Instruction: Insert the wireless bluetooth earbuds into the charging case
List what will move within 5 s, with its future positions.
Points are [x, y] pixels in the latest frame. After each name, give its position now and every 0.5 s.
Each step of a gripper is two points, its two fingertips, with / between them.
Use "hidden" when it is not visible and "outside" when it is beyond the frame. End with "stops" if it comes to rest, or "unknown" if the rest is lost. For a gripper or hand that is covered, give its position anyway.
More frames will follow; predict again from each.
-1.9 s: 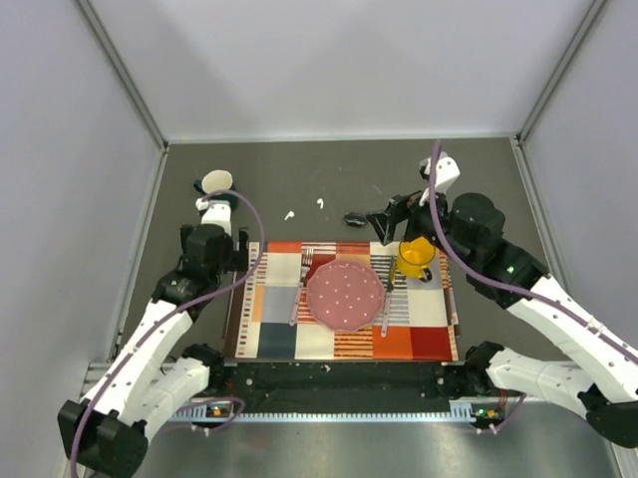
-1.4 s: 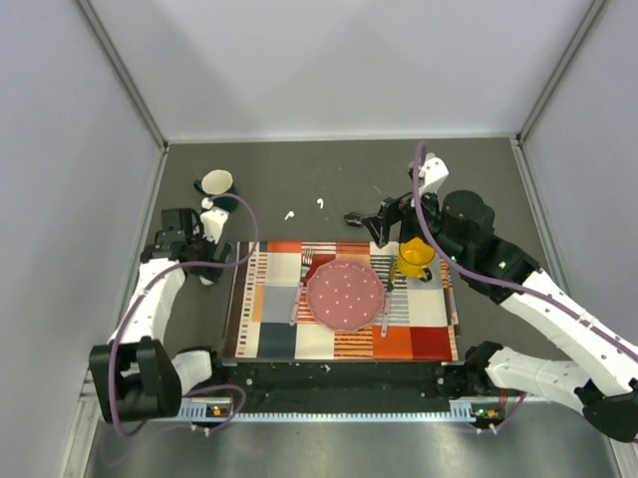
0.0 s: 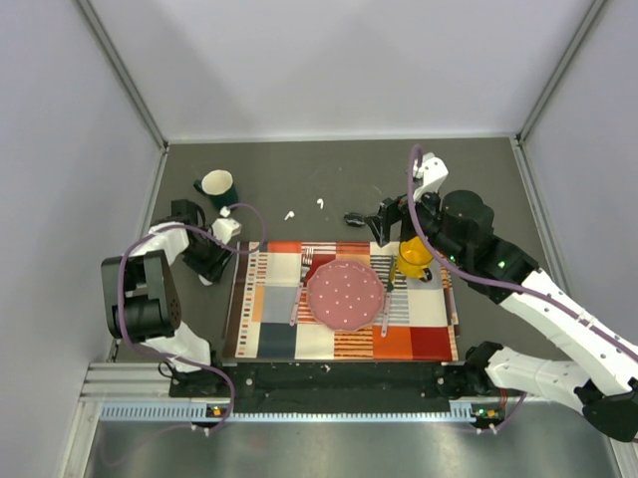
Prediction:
white charging case: [207, 276] [207, 276] [207, 276] hidden [246, 226] [266, 230] [293, 235] [317, 240] [317, 240] [319, 236] [328, 223]
robot's left gripper: [205, 270]/[220, 280] [205, 270]/[220, 281] [204, 275]/[217, 284] [211, 268]/[222, 276] [234, 216]/[245, 232] [288, 235]/[293, 255] [312, 238]/[317, 257] [316, 234]/[322, 253] [316, 234]/[322, 253] [311, 219]/[326, 257] [289, 210]/[315, 243]
robot's right gripper: [366, 215]/[398, 197] [366, 214]/[398, 197] [368, 214]/[400, 196] [370, 212]/[403, 194] [362, 212]/[387, 206] [328, 230]/[344, 223] [314, 239]/[331, 232] [315, 243]/[329, 237] [318, 241]/[322, 239] [316, 236]/[320, 233] [330, 222]/[334, 220]

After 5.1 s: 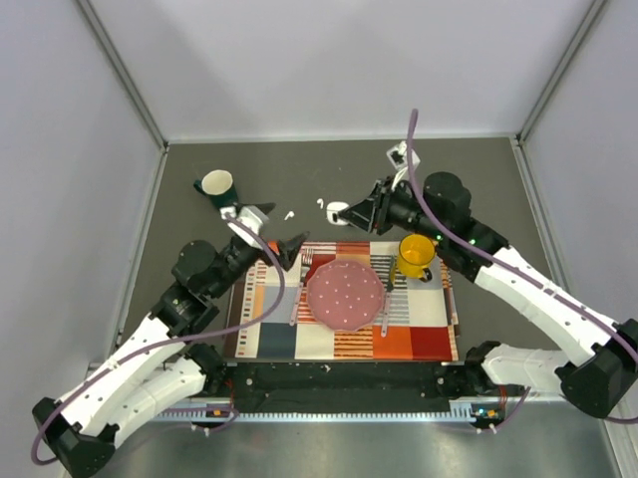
white charging case: [338, 213] [341, 213] [338, 217] [338, 217] [338, 218] [336, 216] [330, 212] [324, 216] stops
robot's left gripper: [275, 205]/[307, 231] [291, 198]/[307, 217] [321, 204]/[321, 224] [336, 213]/[332, 225] [336, 213]/[333, 226] [337, 215]/[336, 222] [333, 212]/[334, 219] [318, 215]/[322, 222] stops
robot's right gripper: [340, 212]/[344, 211] [345, 213]/[348, 209] [343, 216]/[345, 212] [344, 216]/[345, 212] [343, 217]/[344, 213] [344, 217]/[345, 213] [340, 218]/[350, 204] [337, 202]/[341, 204] [331, 202]/[333, 214] [326, 201]/[326, 216] [323, 211]/[324, 220]

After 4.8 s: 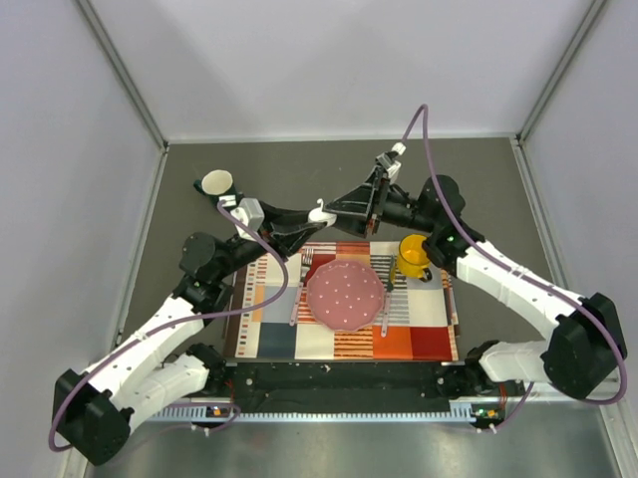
white charging case: [322, 218] [323, 216] [321, 214] [321, 212] [322, 211] [322, 212] [321, 215] [317, 223] [316, 232] [320, 238] [314, 241]
robot's left gripper: [318, 214]/[322, 222] [319, 213]/[324, 221] [318, 206]/[327, 222] [323, 205]/[330, 220] [326, 207]/[331, 216] [327, 207]/[333, 217] [330, 209]/[334, 217] [324, 222]/[329, 231] [326, 226]/[330, 236] [329, 232]/[332, 241] [324, 241]/[326, 251]
robot's right gripper: [324, 207]/[324, 219] [323, 211]/[324, 219] [324, 207]/[323, 215] [324, 206]/[322, 215] [324, 205]/[322, 214] [324, 206]/[323, 214] [324, 208]/[323, 216] [334, 211]/[342, 210] [330, 241]/[345, 223] [327, 231]/[344, 216] [324, 211]/[338, 200]

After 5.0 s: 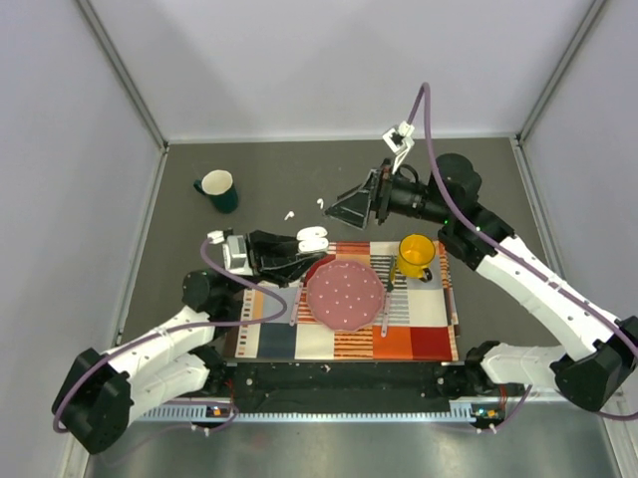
white charging case: [312, 241] [291, 245] [278, 252] [277, 254] [279, 254] [279, 254] [279, 254] [278, 254] [277, 254] [276, 252] [272, 243]
robot's left gripper: [322, 240]/[325, 251] [301, 243]/[306, 253] [288, 249]/[294, 259] [287, 251]/[293, 260] [287, 251]/[293, 261] [287, 251]/[293, 261] [287, 251]/[293, 261] [286, 251]/[292, 261] [285, 251]/[291, 261] [284, 250]/[290, 259] [280, 241]/[286, 249]
robot's right gripper: [324, 209]/[338, 198] [338, 184]/[354, 185] [327, 193]/[347, 193] [317, 194]/[334, 193] [314, 196]/[328, 194] [316, 201]/[328, 199] [315, 202]/[325, 200] [318, 202]/[323, 200] [319, 201]/[323, 201] [320, 200]/[323, 200] [332, 174]/[335, 174]

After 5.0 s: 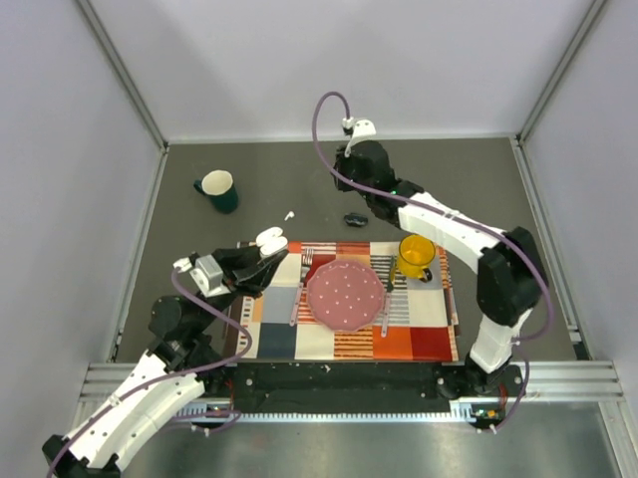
white earbud: hidden hidden [306, 205] [299, 217] [292, 222] [287, 226] [284, 225] [283, 227] [283, 229] stops
robot's right gripper: [333, 171]/[337, 170] [340, 156]/[344, 154] [316, 180]/[320, 176] [296, 219]/[299, 215] [288, 225]/[291, 221] [285, 225]/[289, 221] [282, 224]/[285, 220] [281, 227]/[284, 222] [282, 233]/[285, 228] stops

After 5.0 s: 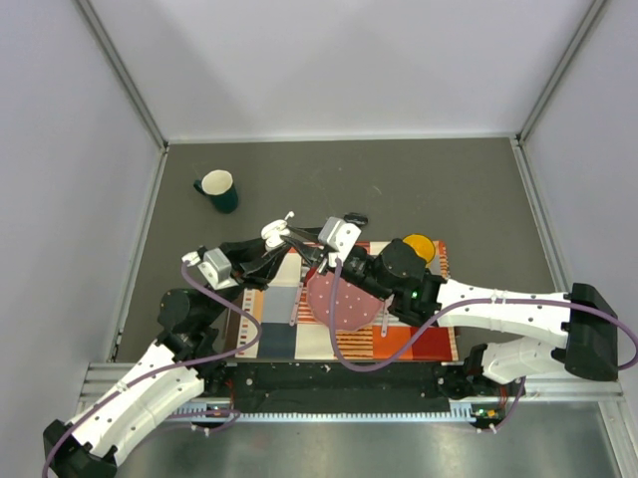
white charging case: [276, 234] [276, 235] [276, 234] [275, 235] [271, 236] [265, 238] [259, 242] [255, 247] [252, 248] [250, 247] [242, 244]
robot's left gripper: [284, 232]/[290, 240] [284, 233]/[291, 241] [284, 233]/[291, 241] [283, 233]/[290, 240] [280, 232]/[287, 239] [273, 232]/[280, 240] [266, 239]/[273, 247] [261, 245]/[269, 252] [260, 245]/[268, 252] [257, 243]/[265, 250] [246, 239]/[254, 245]
robot's right gripper: [282, 233]/[285, 228] [283, 234]/[285, 229] [280, 237]/[287, 227] [278, 240]/[289, 222] [277, 241]/[297, 213] [311, 176]/[346, 148] [346, 160]/[377, 162] [350, 168]/[373, 182] [313, 190]/[342, 195] [290, 197]/[315, 204] [280, 190]/[296, 204]

